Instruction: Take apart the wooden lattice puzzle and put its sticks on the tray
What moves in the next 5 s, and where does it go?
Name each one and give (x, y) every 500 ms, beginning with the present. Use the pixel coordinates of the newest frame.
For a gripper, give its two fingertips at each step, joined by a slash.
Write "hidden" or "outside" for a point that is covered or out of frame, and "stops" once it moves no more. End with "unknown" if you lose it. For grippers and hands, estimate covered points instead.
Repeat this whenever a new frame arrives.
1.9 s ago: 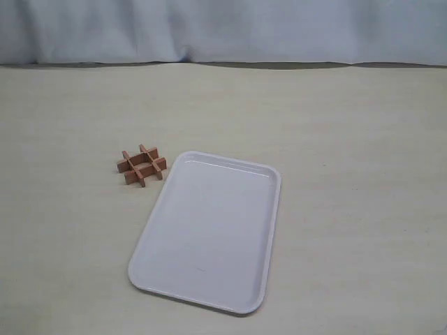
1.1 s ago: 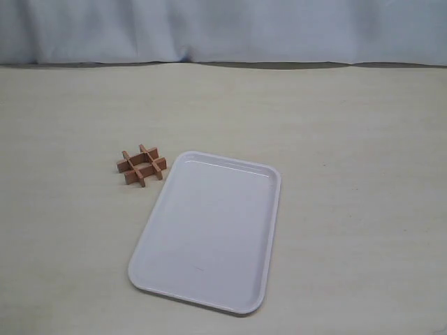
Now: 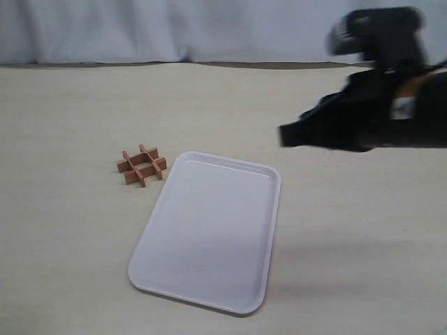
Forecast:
notched wooden stick: (151, 162) hidden hidden hidden (151, 162) (149, 163) (145, 149) (194, 122) (219, 182) (224, 194) (224, 194)
robot's right gripper: (300, 127)/(303, 126) (146, 179)/(164, 169) (140, 186)/(164, 173) (150, 179)/(173, 168) (148, 178)/(163, 171) (157, 178)/(160, 176) (152, 163)/(156, 161) (200, 134)/(204, 132) (230, 204)/(235, 202) (168, 158)/(200, 144) (138, 194)/(167, 177)

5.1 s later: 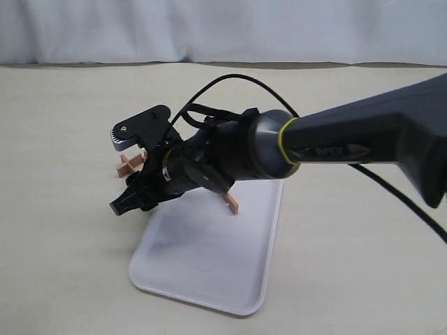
notched wooden stick: (133, 171) (133, 171) (133, 171) (133, 171) (133, 167) (138, 142) (160, 138) (193, 196) (205, 228) stops
robot's right gripper: (134, 195)/(163, 178) (126, 194)/(152, 175) (132, 191)/(149, 177) (133, 188)/(151, 174) (138, 183)/(141, 181) (135, 147)/(139, 144) (190, 146)/(194, 143) (210, 208)/(215, 205) (181, 194)/(217, 177) (102, 191)/(145, 178) (106, 184)/(146, 178)

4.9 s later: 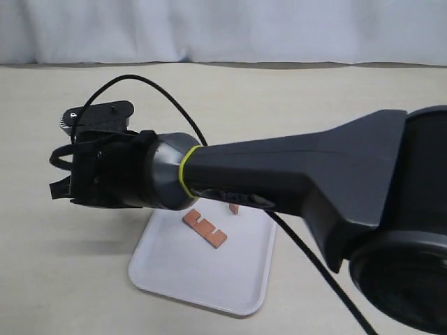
notched wooden stick: hidden (133, 163) (132, 163) (131, 162) (129, 162) (123, 161) (119, 160) stops
robot's right gripper: (103, 185)/(144, 176) (113, 181)/(151, 175) (121, 181)/(148, 177) (123, 182)/(149, 180) (147, 175)/(151, 174) (141, 139)/(146, 137) (192, 196)/(196, 194) (195, 216)/(223, 195) (143, 141)/(177, 123) (106, 169)/(137, 152) (104, 171)/(134, 155)

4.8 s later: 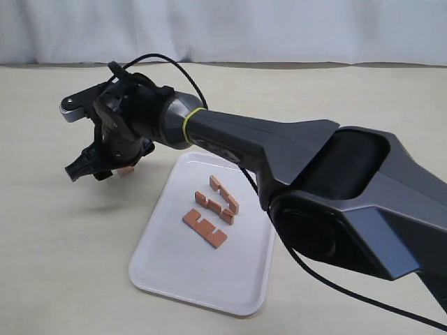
notched wooden stick: (119, 160) (119, 160) (119, 160) hidden hidden hidden (140, 196) (195, 230) (200, 238) (200, 248) (200, 250)
robot's right gripper: (101, 173)/(132, 157) (108, 174)/(137, 158) (110, 172)/(136, 159) (112, 175)/(132, 165) (103, 160)/(120, 150) (73, 187)/(92, 171) (131, 222)/(149, 204) (224, 258)/(239, 242) (193, 252)/(209, 238) (208, 228)/(234, 208) (333, 229)/(336, 228)

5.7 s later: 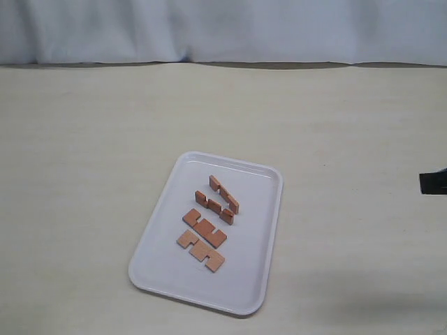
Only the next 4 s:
robot's right gripper: (443, 180)/(446, 180) outside outside outside outside outside outside outside outside

